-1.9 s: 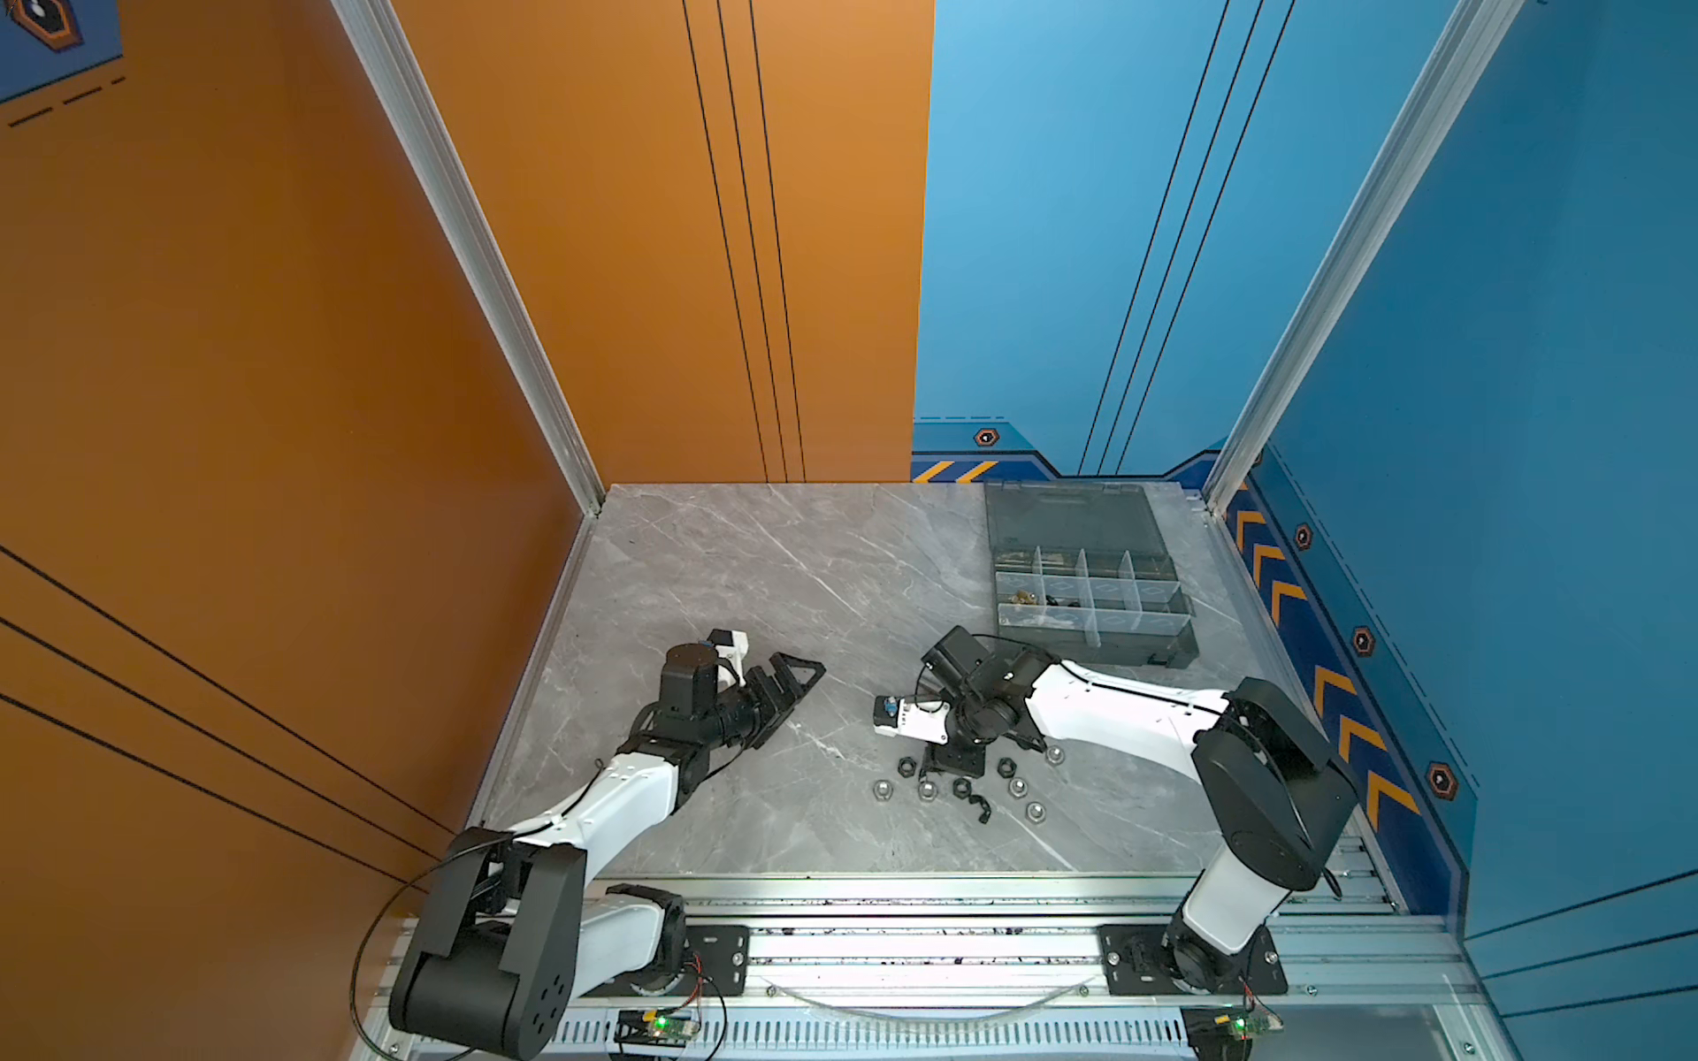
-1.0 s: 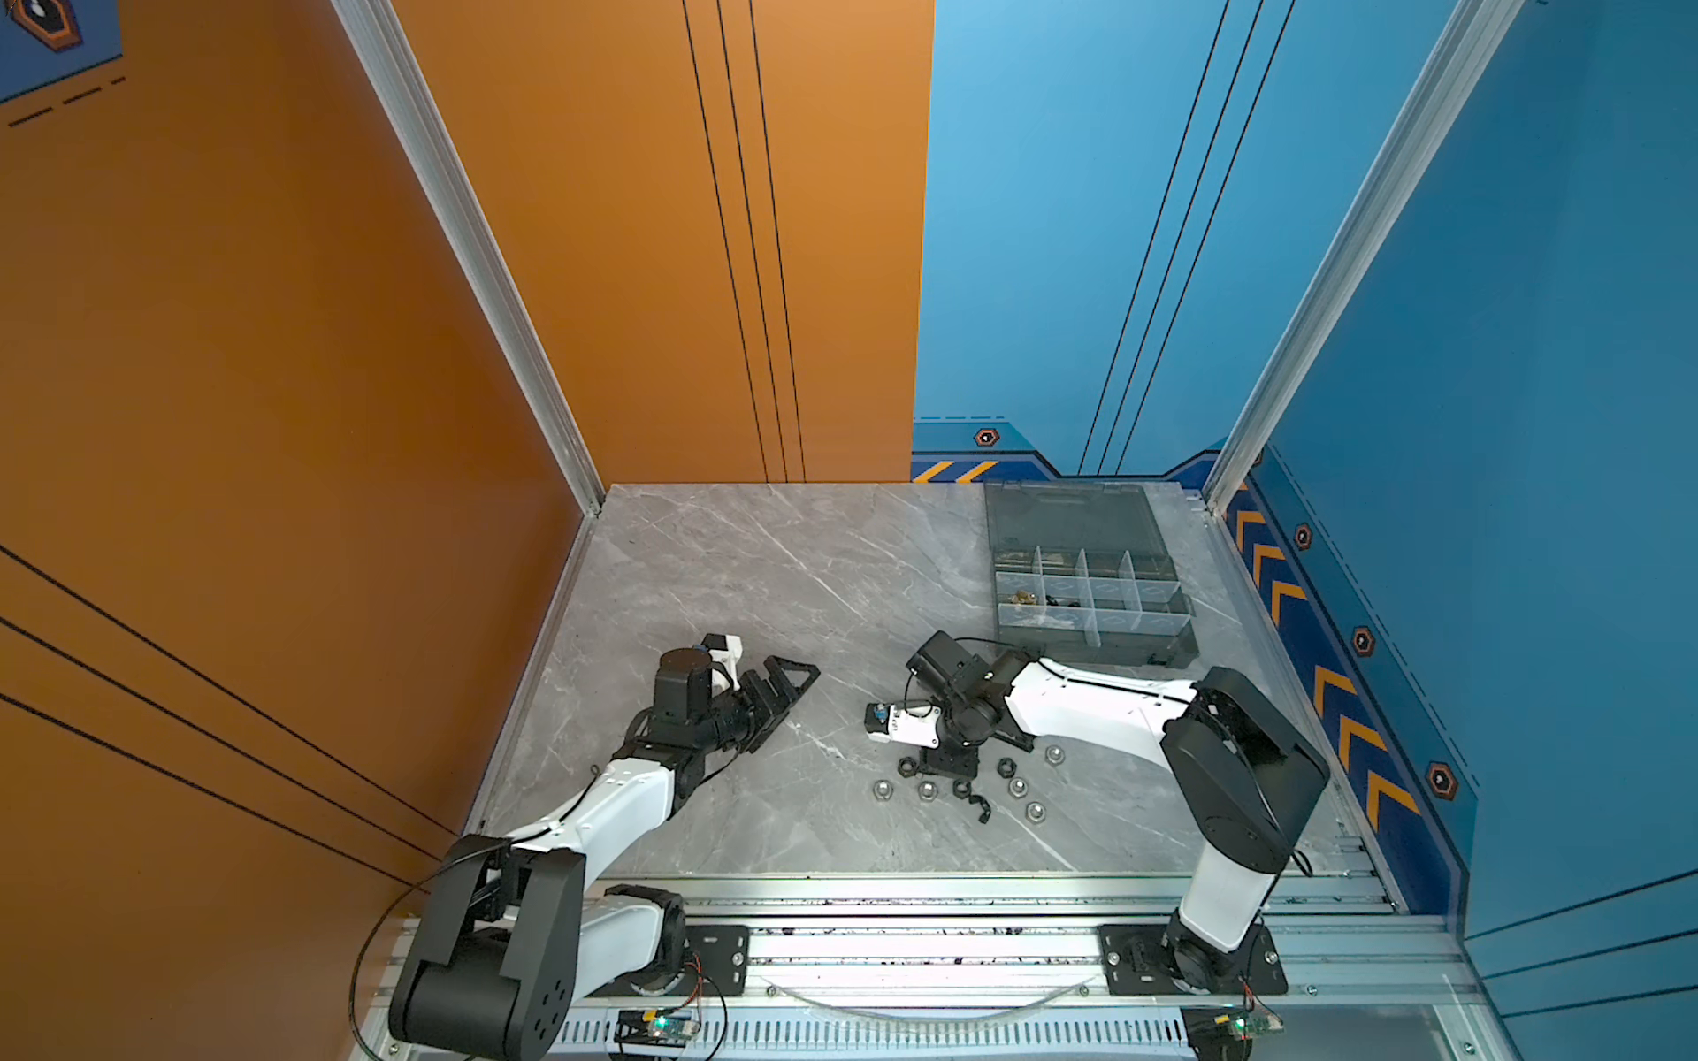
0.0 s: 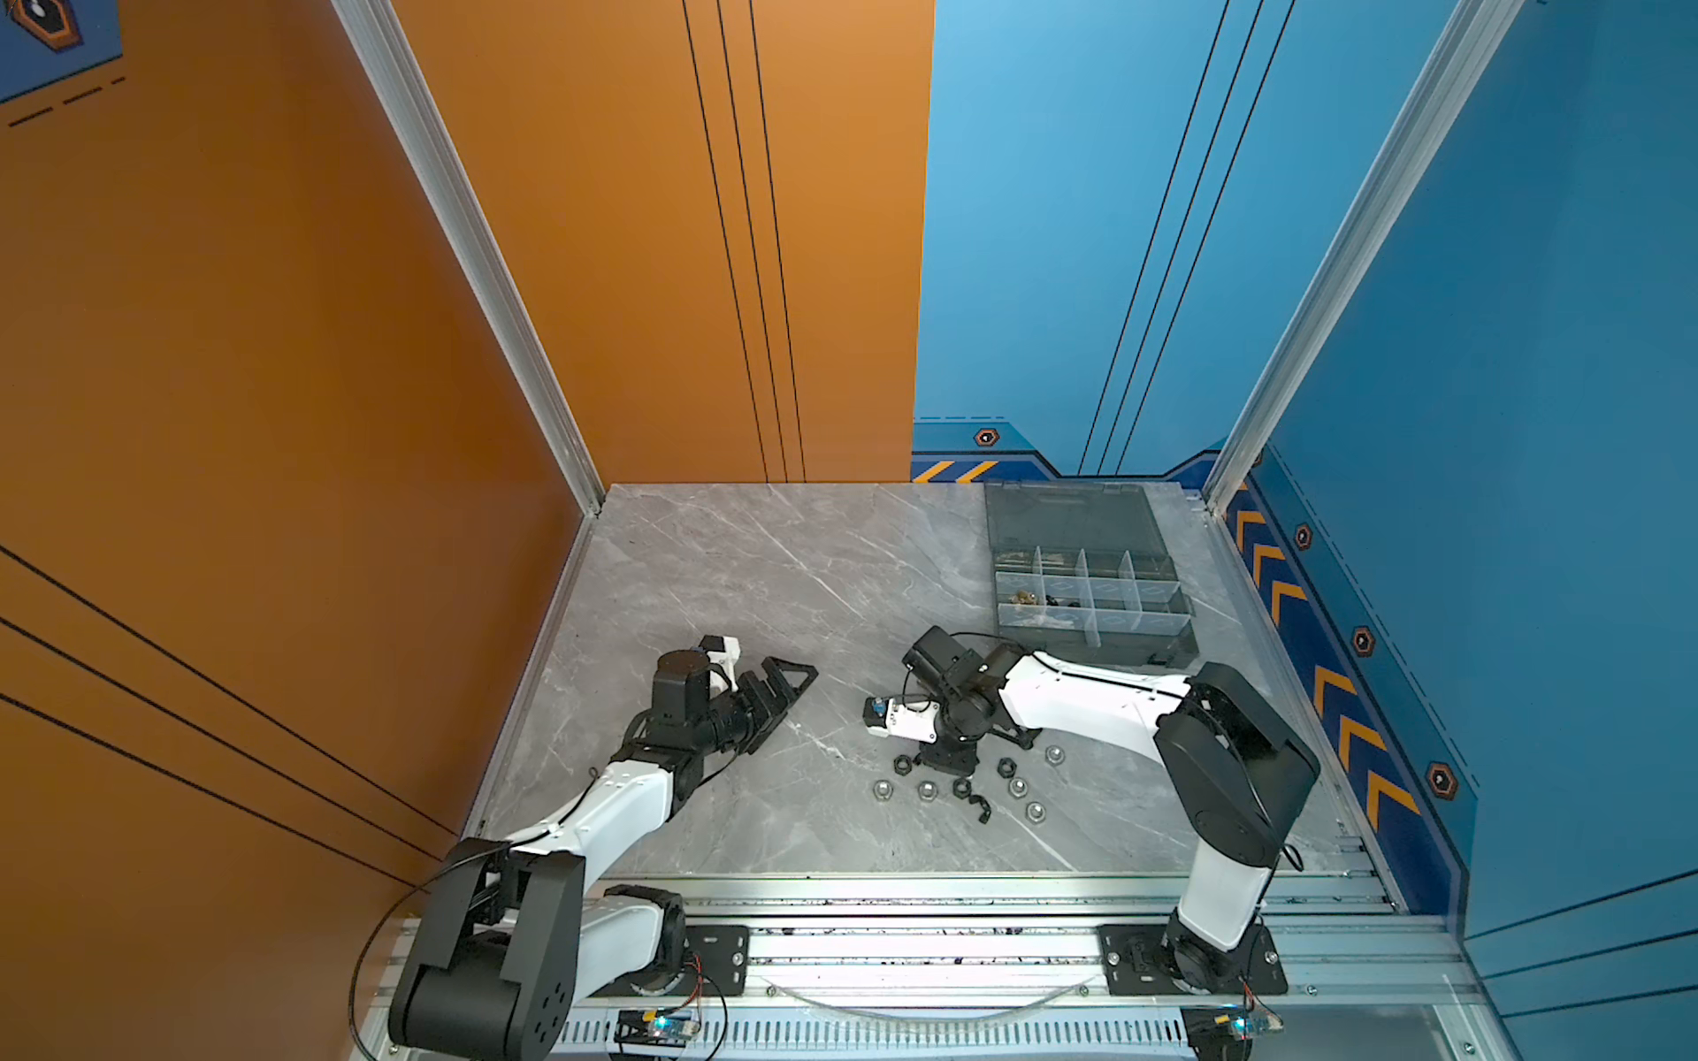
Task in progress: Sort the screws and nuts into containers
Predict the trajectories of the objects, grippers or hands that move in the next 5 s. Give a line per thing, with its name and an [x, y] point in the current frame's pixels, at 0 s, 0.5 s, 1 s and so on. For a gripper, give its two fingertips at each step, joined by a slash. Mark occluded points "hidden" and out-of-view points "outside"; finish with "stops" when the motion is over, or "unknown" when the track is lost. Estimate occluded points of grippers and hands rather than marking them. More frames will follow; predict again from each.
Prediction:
black wing nut: hidden [934, 716] [984, 639] hidden hidden hidden hidden hidden hidden [1056, 599] [1056, 599]
robot's right gripper: [929, 757]/[929, 755] [934, 723]/[934, 722] [987, 642]/[988, 641] [1062, 572]/[1064, 572] [1070, 582]/[1072, 582] [1063, 588]/[1085, 585] [1036, 602]/[1058, 600] [985, 722]/[1006, 712] [971, 780]/[992, 765] [975, 805]/[994, 791] [982, 812]/[997, 800]

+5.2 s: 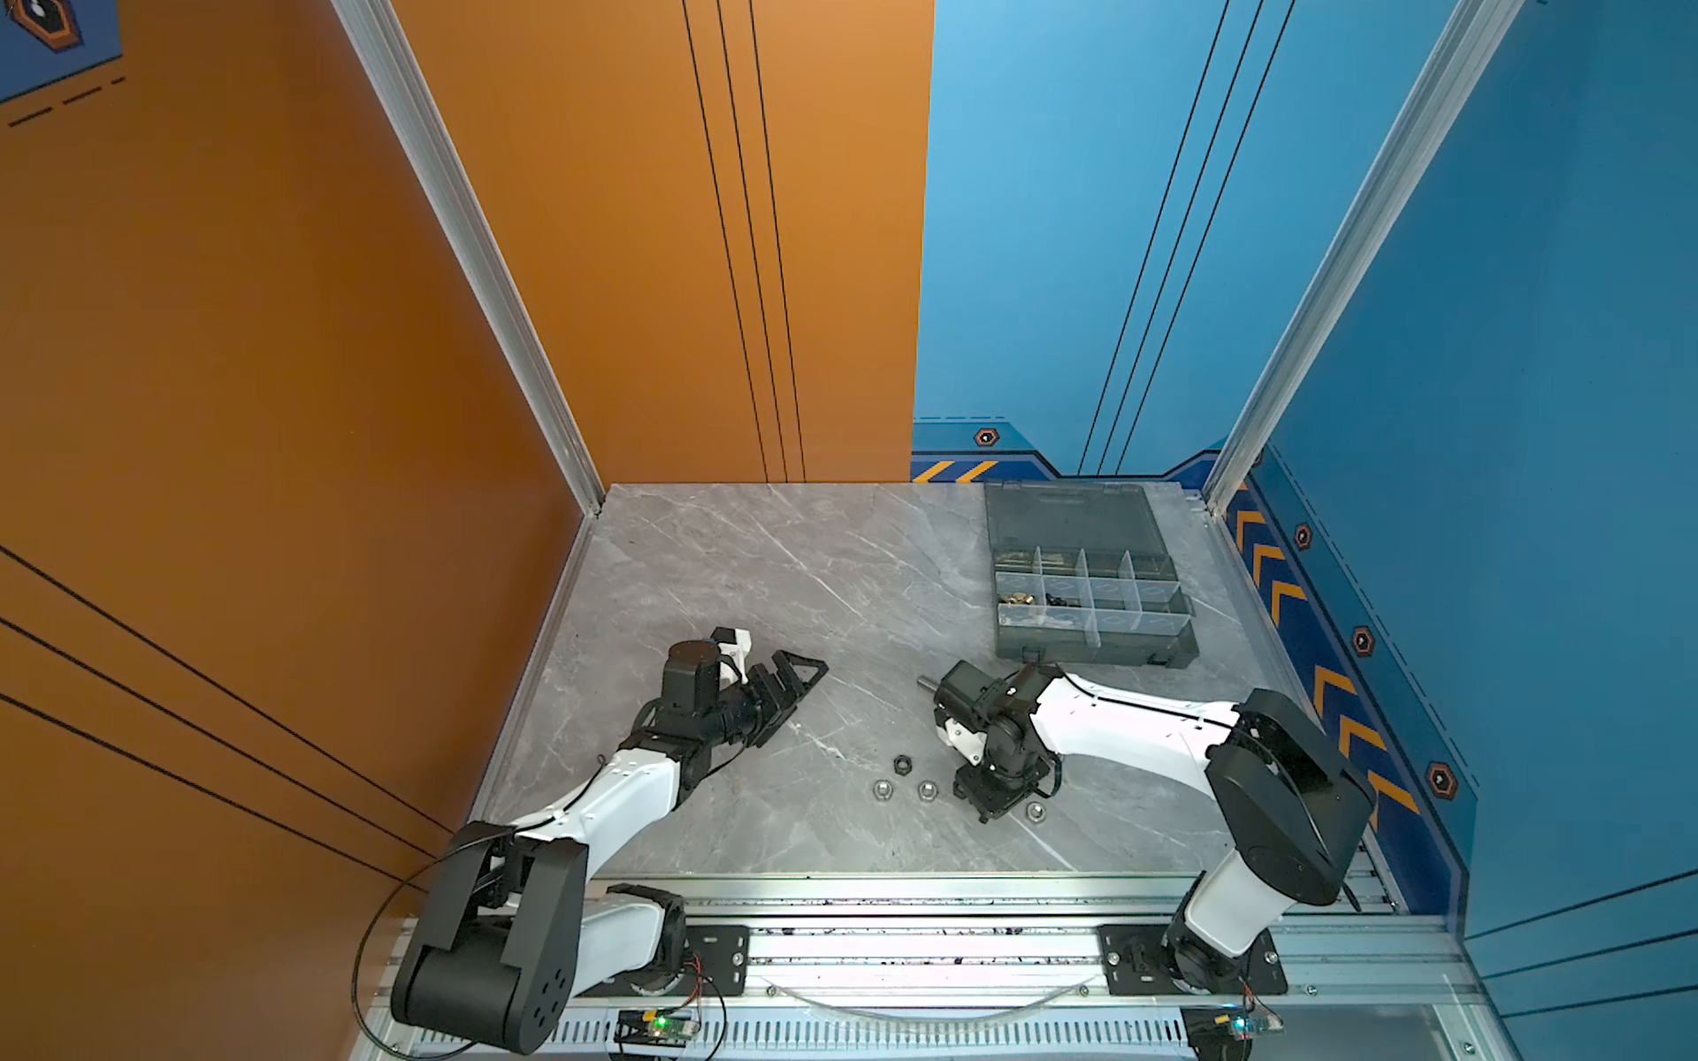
black wing nut: [979, 806] [980, 806] [983, 786] [1011, 703] [1059, 612] [1074, 591] [1072, 599] hidden hidden hidden hidden
robot's right gripper: [983, 812]/[996, 803] [981, 807]/[988, 803] [981, 801]/[984, 799] [1004, 704]/[1006, 704] [1072, 602]/[1074, 603] [1078, 590]/[1080, 590] [1071, 588]/[1085, 591] [1061, 587]/[1080, 590] [1014, 649]/[1034, 646] [979, 695]/[999, 687] [974, 705]/[996, 697]

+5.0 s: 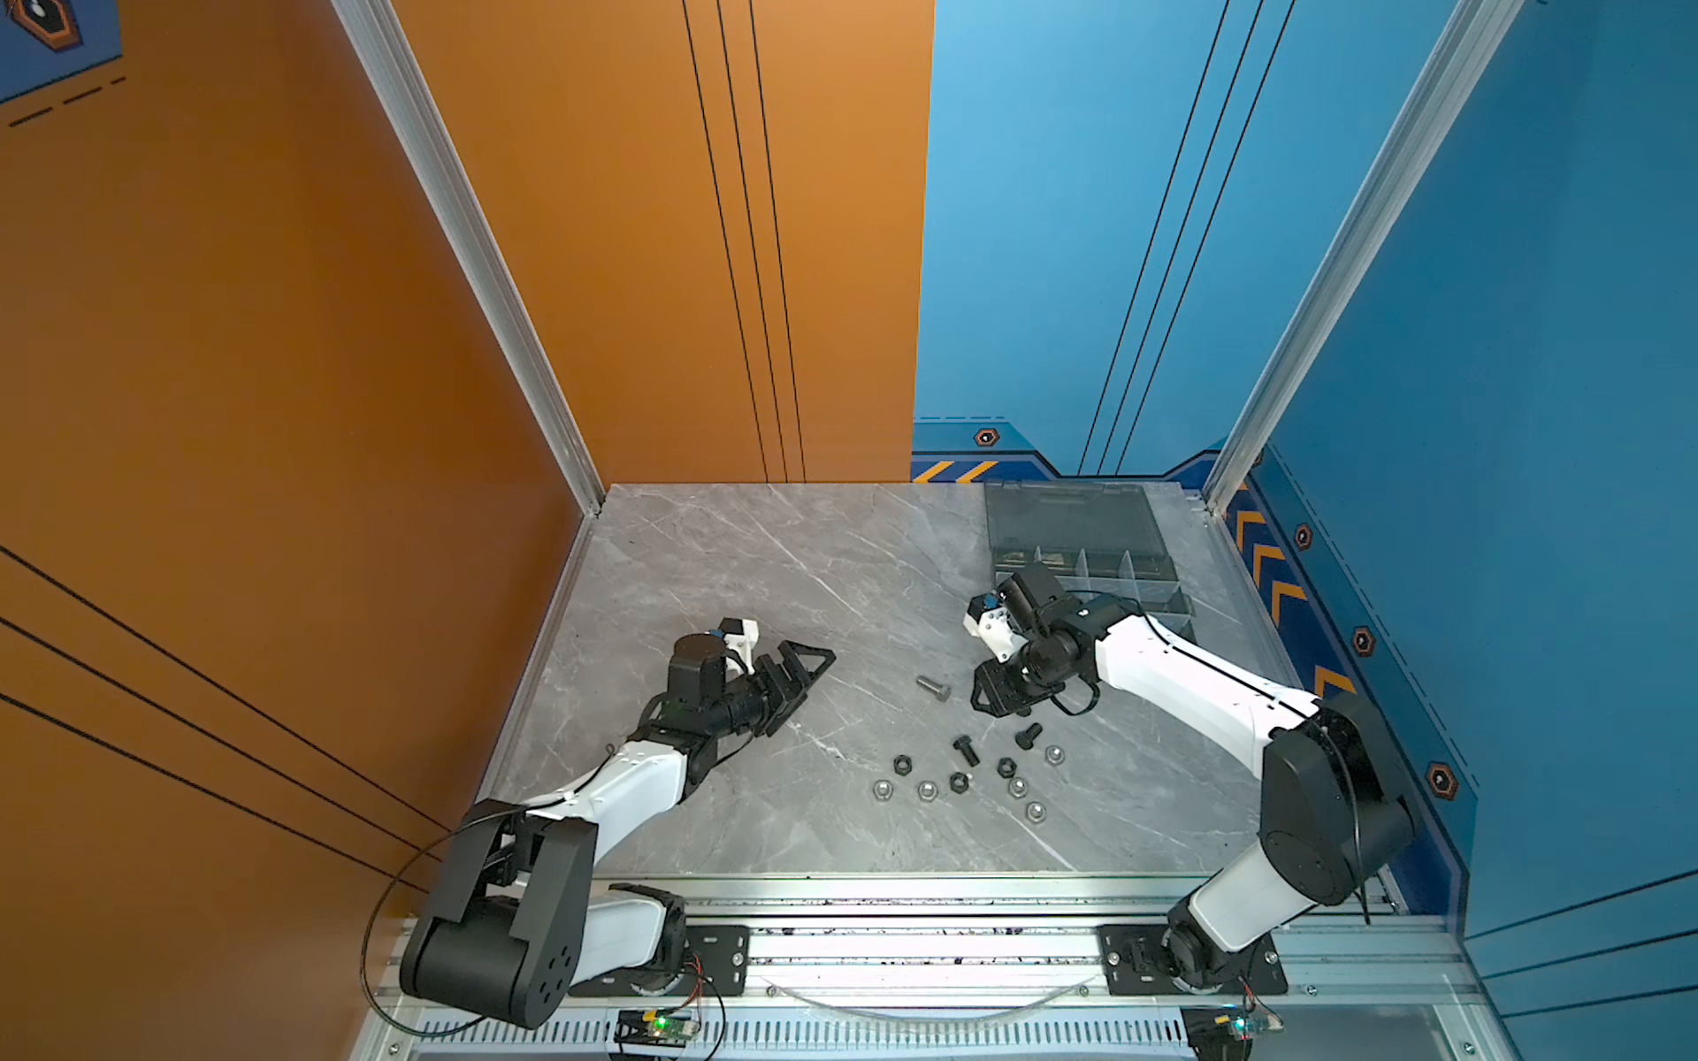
black bolt: [966, 751] [966, 751] [966, 751] [966, 751] [966, 751] [966, 751] [966, 752] [972, 744] [1002, 697] [1032, 650] [1093, 608]
robot's right gripper: [974, 705]/[996, 697] [978, 704]/[1004, 694] [977, 706]/[1004, 695] [960, 726]/[987, 714] [954, 740]/[979, 729] [955, 747]/[979, 736] [954, 745]/[974, 735] [953, 748]/[965, 742] [962, 729]/[974, 724] [1028, 635]/[1041, 635] [1111, 576]/[1124, 579]

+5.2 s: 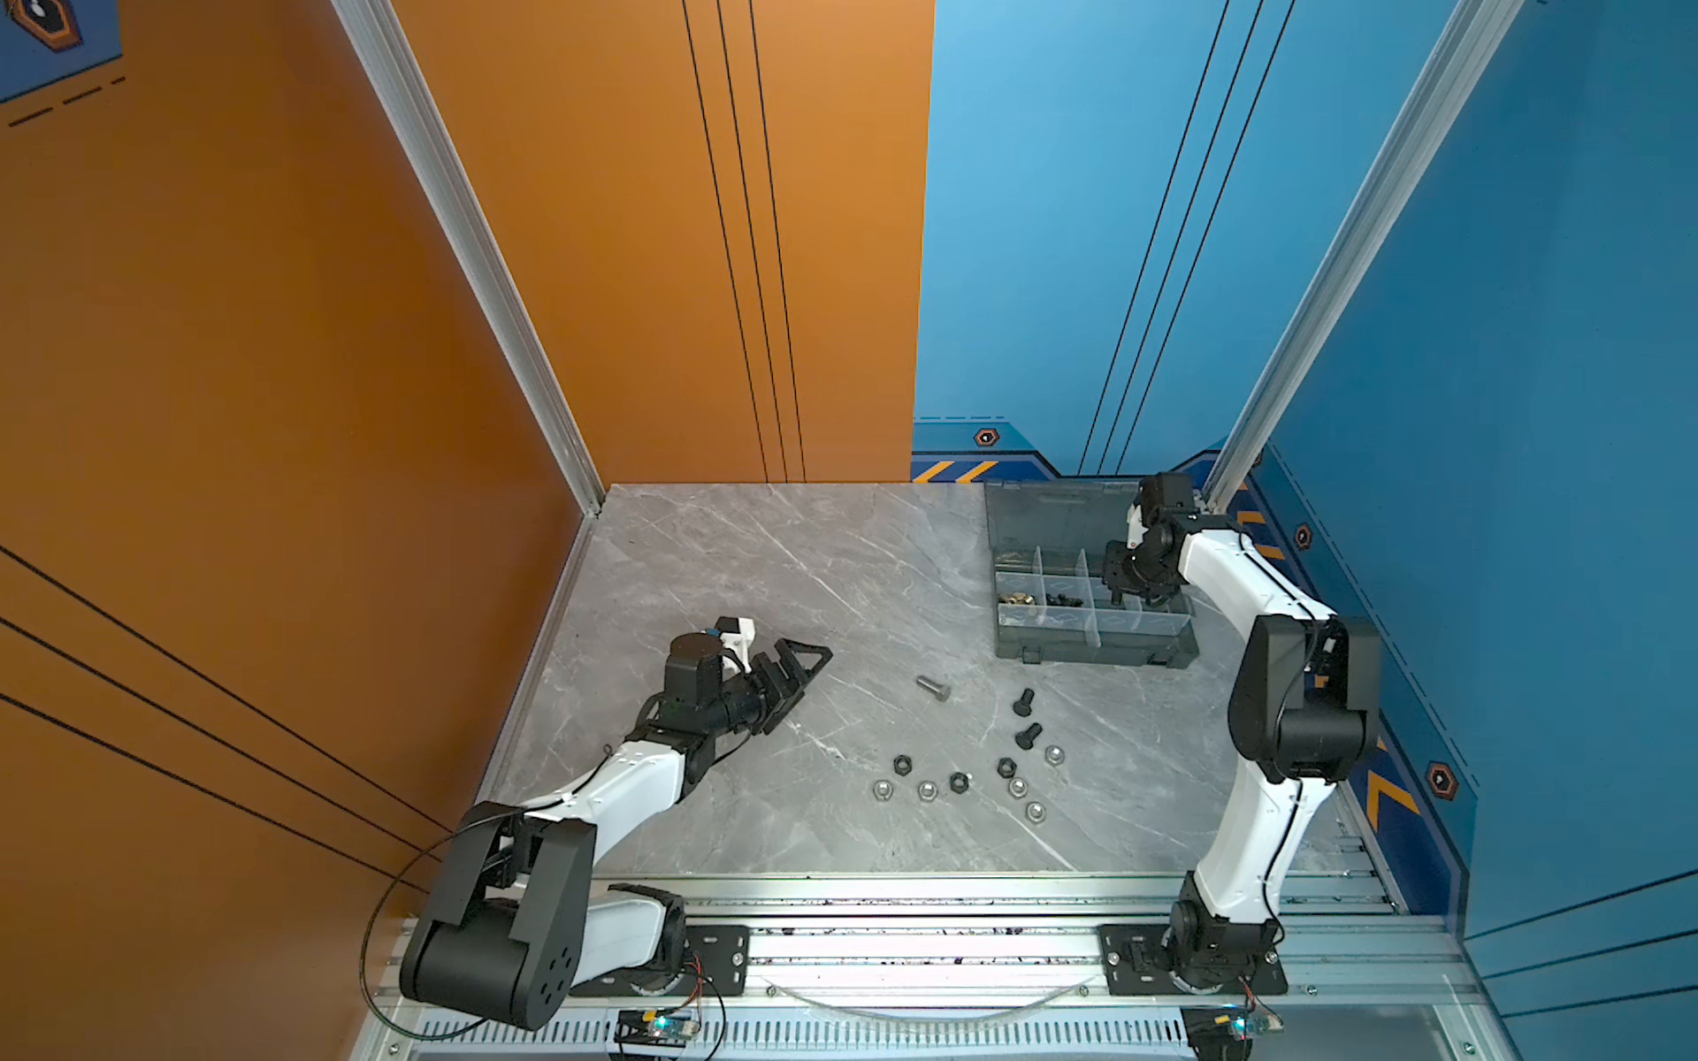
robot's right gripper: [1112, 580]/[1126, 583] [1113, 576]/[1126, 579] [1111, 580]/[1124, 582] [1109, 580]/[1127, 583] [1103, 571]/[1132, 576] [1039, 639]/[1072, 642] [1016, 680]/[1055, 691] [1004, 693]/[1040, 706] [1005, 703]/[1035, 713] [1011, 706]/[1026, 710] [1013, 691]/[1027, 694]

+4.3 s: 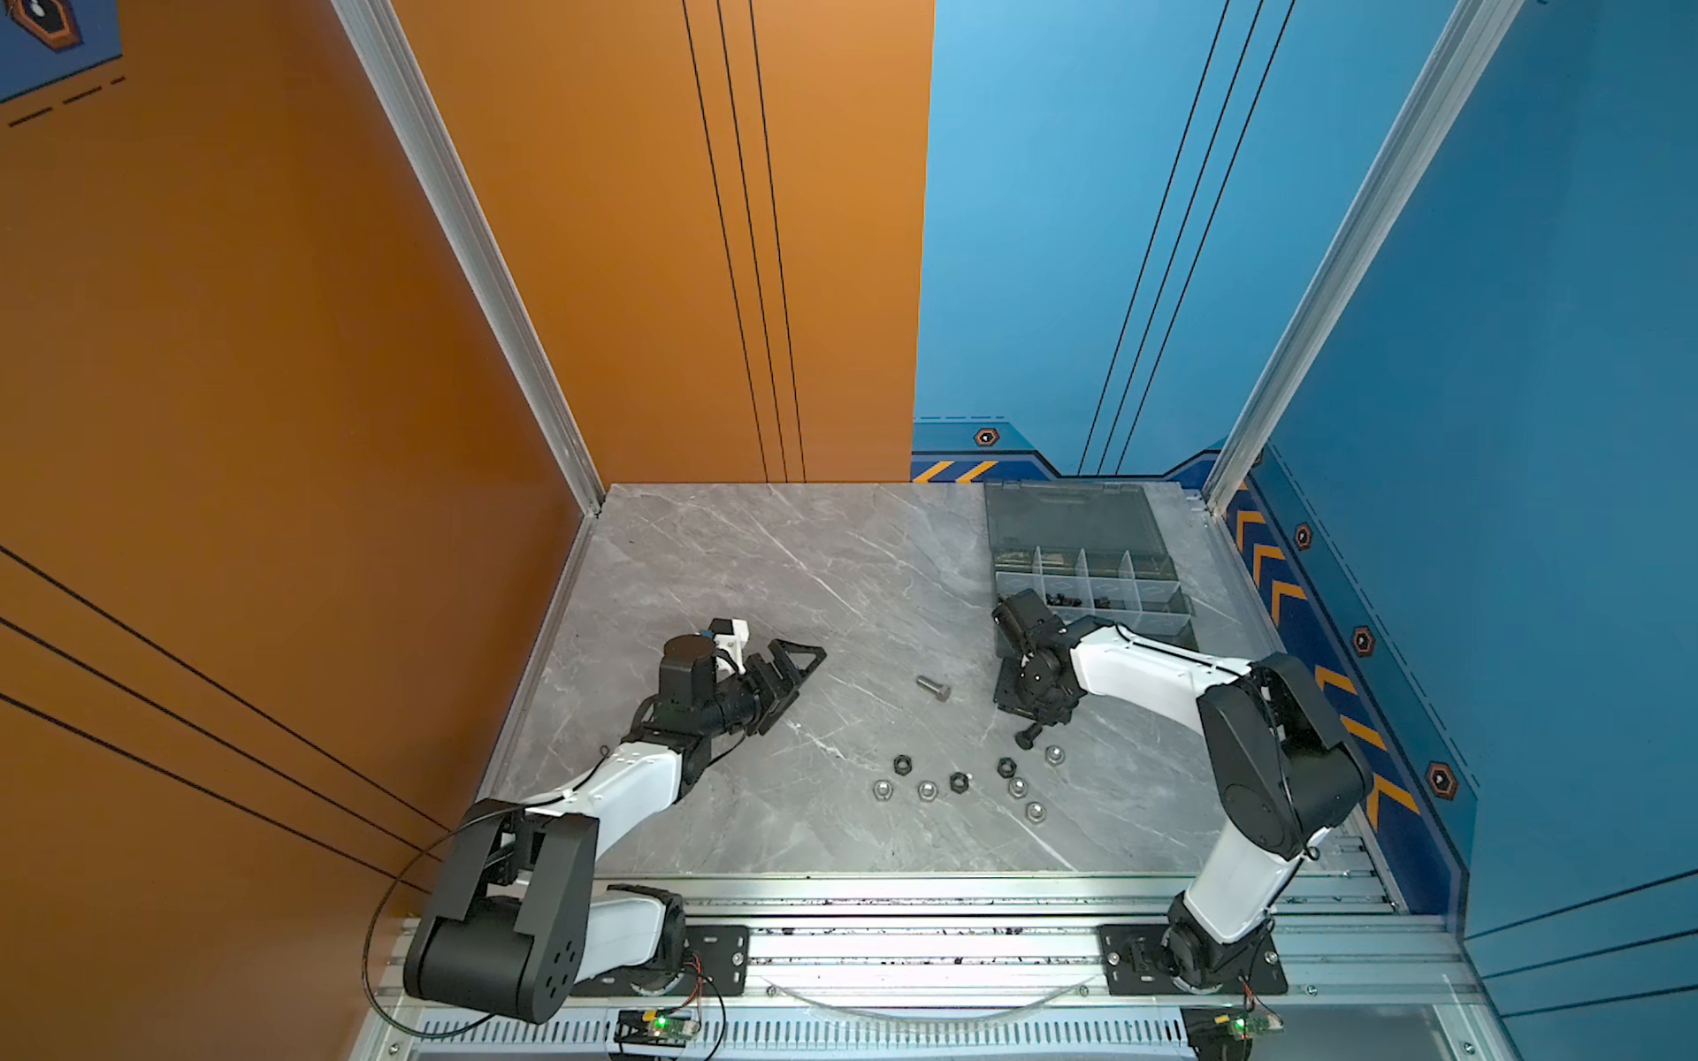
robot's right gripper: [1008, 705]/[1030, 711] [1011, 705]/[1025, 708] [1033, 663]/[1047, 667] [1081, 636]/[1095, 642] [1118, 613]/[1131, 620] [1127, 578]/[1140, 585] [1116, 586]/[1128, 593] stops

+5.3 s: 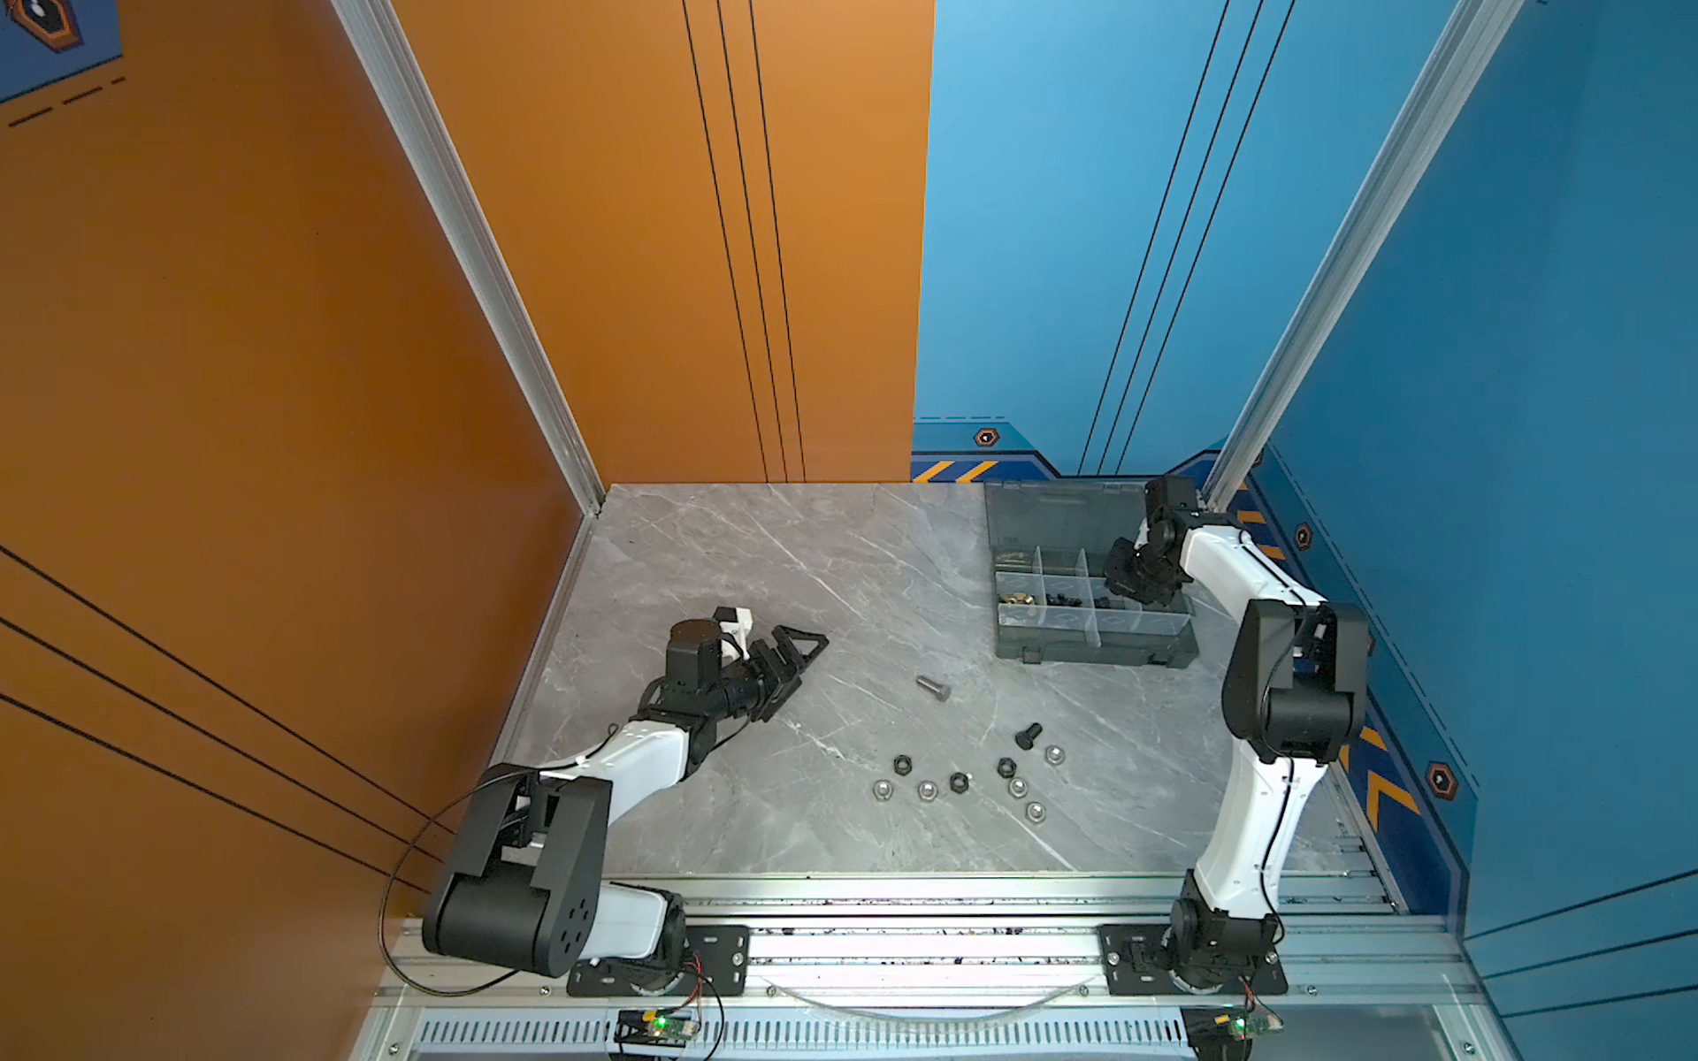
robot's right gripper: [1109, 584]/[1122, 590] [1102, 585]/[1125, 595] [1096, 591]/[1124, 602] [1048, 643]/[1081, 651] [1009, 708]/[1044, 715] [1006, 719]/[1041, 726] [1006, 730]/[1038, 736] stops

